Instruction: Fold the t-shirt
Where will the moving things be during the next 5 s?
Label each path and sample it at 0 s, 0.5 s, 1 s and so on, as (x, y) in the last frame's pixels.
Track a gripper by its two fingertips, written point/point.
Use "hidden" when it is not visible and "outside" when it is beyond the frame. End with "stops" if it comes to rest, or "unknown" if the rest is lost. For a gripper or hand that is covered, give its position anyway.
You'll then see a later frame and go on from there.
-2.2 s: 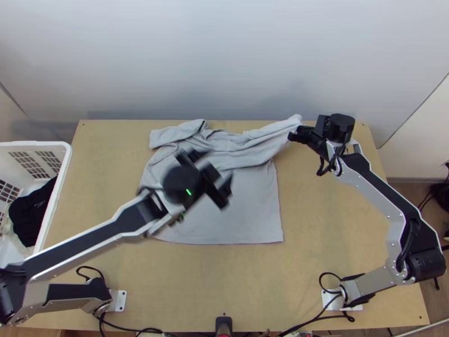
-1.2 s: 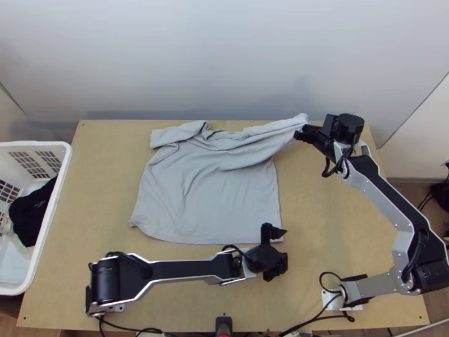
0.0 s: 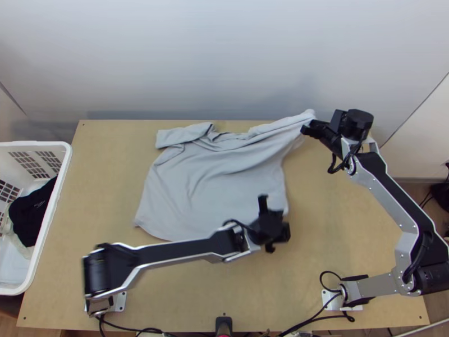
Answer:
light grey t-shirt: (218, 179) (218, 148) (218, 118) (220, 110) (225, 118) (227, 144) (225, 190) (228, 199) (226, 178) (227, 167) (227, 181)
robot's left gripper: (285, 213)/(285, 213) (230, 115)/(230, 115) (114, 46)/(114, 46) (40, 41)/(40, 41) outside outside (23, 104)/(23, 104) (115, 119)/(115, 119) (141, 82)/(141, 82) (153, 85)/(153, 85) (148, 119)/(148, 119)
robot's right gripper: (312, 118)/(312, 119) (342, 93)/(343, 93) (373, 55)/(374, 55) (416, 41)/(418, 40) outside outside outside (338, 125)/(339, 125) (309, 92)/(310, 91) (305, 91)/(306, 91) (300, 132)/(301, 132)

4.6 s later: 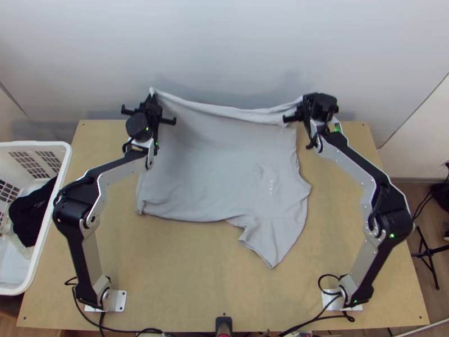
light grey t-shirt: (227, 168) (227, 184) stops
robot's left gripper: (152, 91)/(152, 91) (148, 123)/(148, 123) (157, 136)/(157, 136) (147, 131)/(166, 141) (118, 103)/(143, 112) (132, 122)/(152, 130) (138, 134)/(156, 138) (147, 144)/(164, 146) (156, 146)/(166, 147) (162, 146)/(162, 146) (154, 139)/(154, 139)
robot's right gripper: (305, 99)/(306, 99) (300, 140)/(300, 139) (298, 168)/(299, 168) (287, 181)/(308, 173) (288, 164)/(310, 157) (279, 156)/(299, 149) (280, 152)/(299, 146) (276, 149)/(296, 145) (280, 146)/(293, 143) (291, 143)/(291, 143) (307, 144)/(308, 144)

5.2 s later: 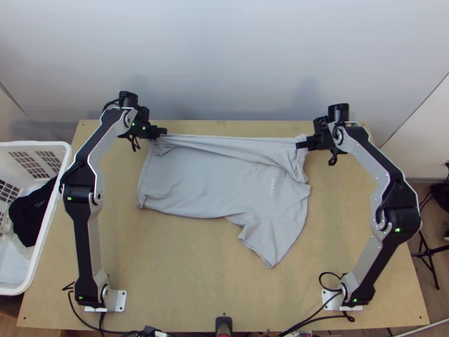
robot's left gripper: (155, 135)/(155, 135) (155, 137)/(156, 137) (146, 122)/(165, 123) (134, 162)/(152, 169) (130, 191)/(148, 201) (134, 202)/(152, 211) (137, 201)/(154, 209) (145, 201)/(145, 201) stops
robot's right gripper: (310, 143)/(311, 143) (298, 154)/(299, 154) (291, 134)/(313, 132) (287, 187)/(308, 178) (284, 240)/(298, 215) (288, 257)/(301, 229) (288, 258)/(301, 230) (289, 262)/(302, 234) (286, 266)/(292, 237) (276, 265)/(280, 237) (270, 271)/(273, 243)

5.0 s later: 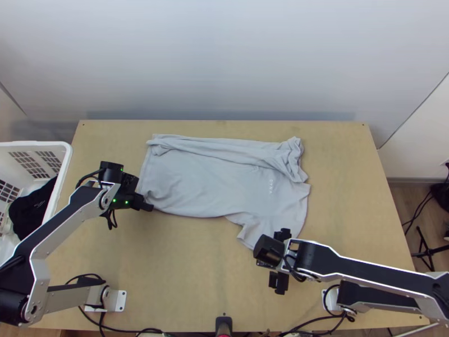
light grey t-shirt: (229, 187) (229, 187) (228, 186) (228, 186) (227, 185) (227, 180) (227, 172) (227, 165) stops
robot's left gripper: (143, 200)/(143, 200) (141, 199)/(141, 199) (139, 198)/(139, 198) (136, 198)/(136, 198) (134, 196)/(134, 196) (131, 187)/(131, 187) (129, 166)/(129, 166) (133, 146)/(133, 146) (149, 143)/(149, 143) (145, 149)/(152, 150) (129, 135)/(149, 135)
robot's right gripper: (270, 271)/(273, 243) (276, 275)/(278, 248) (273, 269)/(275, 245) (269, 266)/(271, 244) (271, 257)/(271, 257) (273, 229)/(273, 229) (299, 178)/(299, 178) (317, 147)/(317, 146) (309, 138)/(309, 138) (301, 160)/(301, 160) (304, 165)/(316, 142)

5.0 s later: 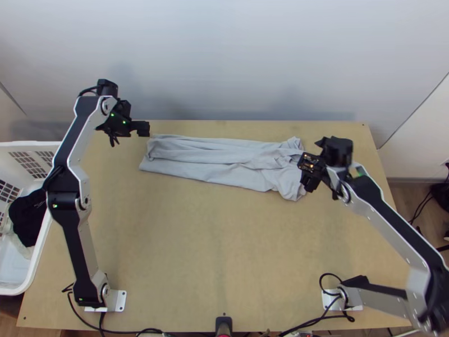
light grey t-shirt: (229, 165) (229, 165) (229, 165) (231, 165) (236, 164) (242, 164) (251, 164) (260, 164) (267, 165) (269, 165) (271, 166)
robot's left gripper: (129, 135)/(149, 135) (135, 153)/(151, 145) (141, 156)/(155, 148) (161, 157)/(167, 154) (172, 152)/(172, 152) (182, 142)/(183, 142) (213, 143)/(214, 143) (248, 141)/(249, 141) (284, 151)/(285, 152) (295, 138)/(313, 154) (258, 142)/(276, 157)
robot's right gripper: (304, 165)/(316, 142) (317, 155)/(343, 133) (325, 146)/(360, 128) (323, 156)/(357, 139) (323, 164)/(356, 148) (320, 177)/(353, 164) (326, 195)/(358, 185) (329, 207)/(361, 200) (330, 211)/(361, 206) (328, 216)/(358, 210) (310, 214)/(337, 209)

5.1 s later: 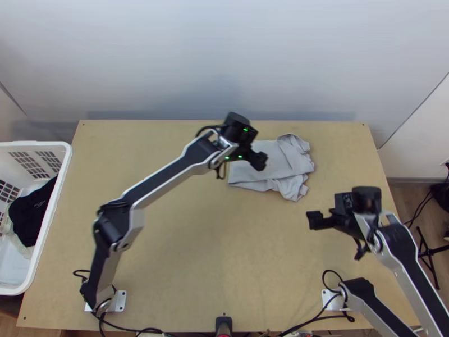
light grey t-shirt: (272, 166) (270, 165) (269, 164) (278, 160) (317, 148) (349, 146) (364, 150) (354, 144) (324, 112) (324, 133) (321, 144)
robot's left gripper: (251, 142)/(269, 157) (225, 146)/(244, 161) (212, 146)/(233, 160) (207, 140)/(228, 154) (199, 140)/(220, 153) (193, 141)/(214, 154) (185, 141)/(207, 154) (183, 144)/(205, 156) stops
robot's right gripper: (306, 212)/(331, 209) (301, 188)/(320, 195) (285, 171)/(301, 182) (278, 166)/(281, 167) (332, 145)/(334, 146) (366, 148)/(369, 148) (380, 153)/(383, 154) (358, 134)/(361, 135) (330, 105)/(333, 105) (326, 125)/(329, 125) (324, 141)/(327, 141)

